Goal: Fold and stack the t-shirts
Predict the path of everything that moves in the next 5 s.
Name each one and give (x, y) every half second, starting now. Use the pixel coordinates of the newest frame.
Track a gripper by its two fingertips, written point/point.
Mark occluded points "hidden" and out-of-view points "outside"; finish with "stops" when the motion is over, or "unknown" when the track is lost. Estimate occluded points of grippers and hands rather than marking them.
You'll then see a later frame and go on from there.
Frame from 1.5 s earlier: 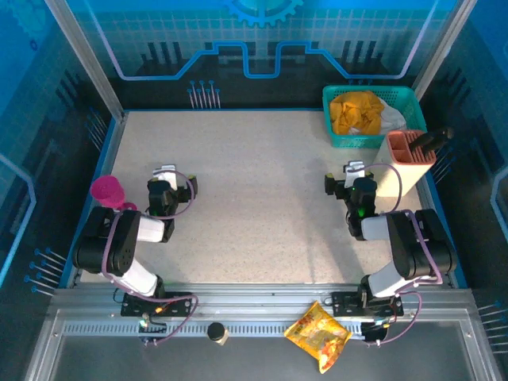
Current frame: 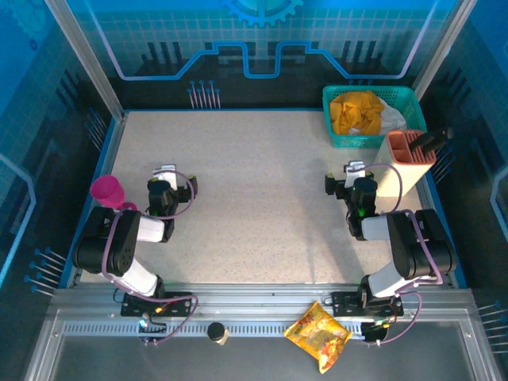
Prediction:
orange t-shirt: (356, 113) (356, 113) (356, 113) (356, 113) (356, 113) (356, 113) (355, 111) (353, 109) (353, 112) (354, 111) (336, 91)
robot's left gripper: (162, 178)/(189, 177) (142, 151)/(171, 144) (137, 147)/(167, 134) (145, 150)/(174, 139) (149, 150)/(178, 140) (152, 149)/(181, 140) (150, 151)/(179, 142) (152, 152)/(181, 144) (152, 149)/(181, 142) (153, 149)/(183, 142) (168, 144)/(199, 142)
robot's right gripper: (332, 175)/(359, 173) (346, 142)/(377, 143) (357, 79)/(386, 82) (343, 100)/(365, 104) (334, 107)/(352, 112) (348, 107)/(351, 108) (351, 99)/(351, 99) (354, 75)/(360, 77) (339, 101)/(358, 111) (351, 103)/(352, 103) (343, 34)/(344, 34)

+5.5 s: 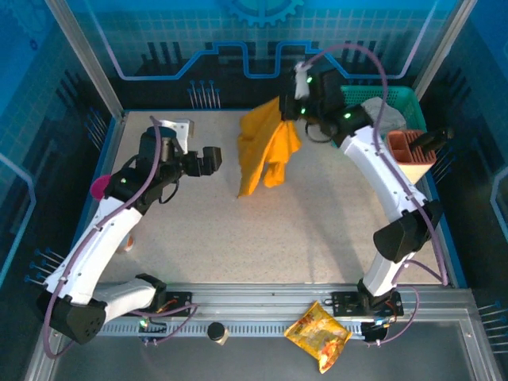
orange t-shirt: (268, 144) (260, 184) (260, 184) (258, 177) (257, 171) (259, 163) (267, 154) (274, 155) (264, 173) (258, 183) (258, 183)
robot's left gripper: (185, 151)/(216, 153) (207, 179)/(235, 178) (213, 209)/(227, 207) (218, 203)/(218, 203) (218, 122)/(218, 122) (215, 120)/(215, 120) (198, 113)/(198, 113) (185, 118)/(185, 118) (191, 136)/(192, 136) stops
robot's right gripper: (281, 102)/(282, 102) (297, 183)/(316, 182) (322, 167)/(343, 169) (313, 174)/(334, 177) (292, 181)/(312, 182) (261, 205)/(277, 199) (275, 167)/(276, 167) (292, 121)/(293, 121) (267, 178)/(279, 174) (298, 215)/(311, 213) (297, 216)/(310, 217)

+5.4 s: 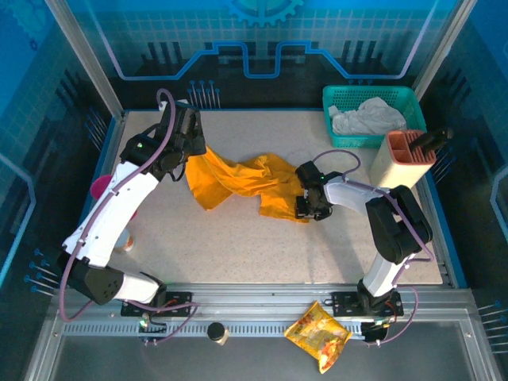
orange t-shirt: (258, 183) (250, 179) (238, 160) (240, 182) (266, 159) (268, 180) (271, 213) (267, 211) stops
robot's left gripper: (190, 138)/(190, 138) (187, 138)/(187, 138) (159, 111)/(159, 111) (145, 104)/(145, 104) (134, 108)/(135, 108) (81, 130)/(81, 130) (175, 133)/(175, 133) (185, 152)/(185, 152) (189, 140)/(200, 137) (170, 146)/(185, 141) (188, 198)/(190, 197)
robot's right gripper: (301, 216)/(310, 217) (308, 212)/(309, 212) (351, 129)/(352, 129) (370, 117)/(371, 117) (407, 106)/(407, 106) (455, 111)/(455, 111) (352, 96)/(353, 96) (311, 128)/(311, 128) (303, 122)/(305, 122) (303, 127)/(318, 126) (323, 185)/(326, 185)

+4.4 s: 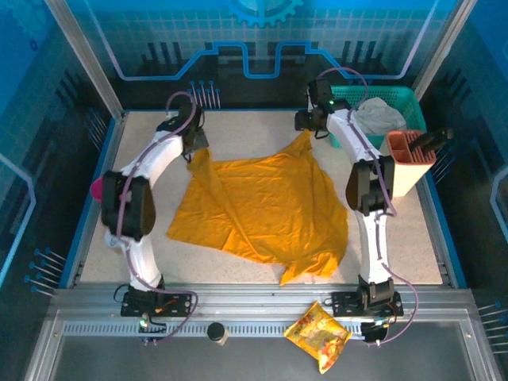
orange t-shirt: (266, 210) (265, 210) (264, 210) (264, 210) (264, 210) (264, 210) (264, 208) (265, 201) (266, 196) stops
robot's left gripper: (173, 149)/(196, 142) (182, 190)/(184, 189) (200, 205)/(200, 205) (186, 221)/(186, 221) (177, 210)/(186, 204) (214, 170)/(227, 165) (228, 189)/(237, 187) (225, 174)/(234, 172) (203, 148)/(212, 146) (195, 144)/(201, 142) (189, 129)/(189, 129)
robot's right gripper: (300, 125)/(316, 125) (324, 176)/(327, 176) (323, 186)/(323, 186) (336, 179)/(336, 179) (334, 164)/(334, 164) (300, 168)/(305, 168) (281, 161)/(285, 161) (297, 145)/(300, 146) (294, 144)/(298, 147) (289, 147)/(295, 149) (287, 145)/(288, 145)

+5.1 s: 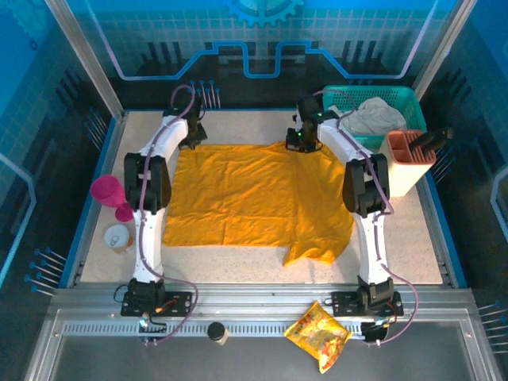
robot's left gripper: (191, 143)/(192, 143) (196, 153)/(196, 153) (194, 160)/(197, 159) (177, 152)/(184, 149) (177, 150)/(184, 147) (177, 154)/(185, 150) (179, 152)/(183, 150) (181, 145)/(181, 145) (179, 138)/(180, 137) (167, 135)/(180, 121) (211, 170)/(221, 163)
robot's right gripper: (289, 150)/(289, 150) (282, 182)/(283, 182) (282, 188)/(282, 188) (281, 187)/(282, 187) (281, 187)/(282, 187) (281, 187)/(282, 187) (281, 188)/(282, 188) (281, 187)/(282, 188) (281, 187)/(282, 188) (282, 181)/(285, 181) (293, 128)/(304, 129)

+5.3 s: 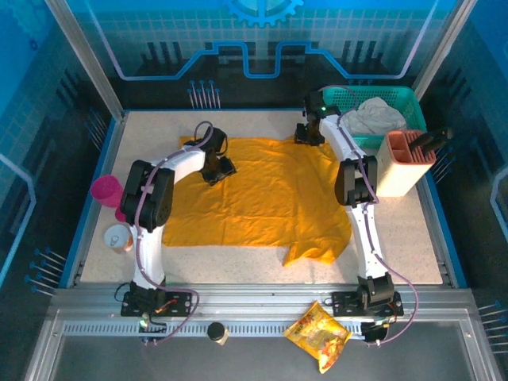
robot's left gripper: (219, 181)/(231, 175) (219, 181)/(230, 175) (219, 181)/(230, 175) (219, 181)/(230, 176) (220, 181)/(230, 176) (213, 180)/(222, 176) (206, 176)/(215, 172) (222, 179)/(238, 174) (240, 193)/(256, 190) stops
robot's right gripper: (298, 143)/(306, 144) (301, 145)/(306, 146) (302, 144)/(302, 144) (292, 127)/(292, 127) (277, 111)/(281, 115) (287, 93)/(297, 96) (316, 205)/(329, 206) (320, 260)/(332, 261) (315, 261)/(324, 262) (319, 258)/(320, 258) (329, 237)/(330, 237)

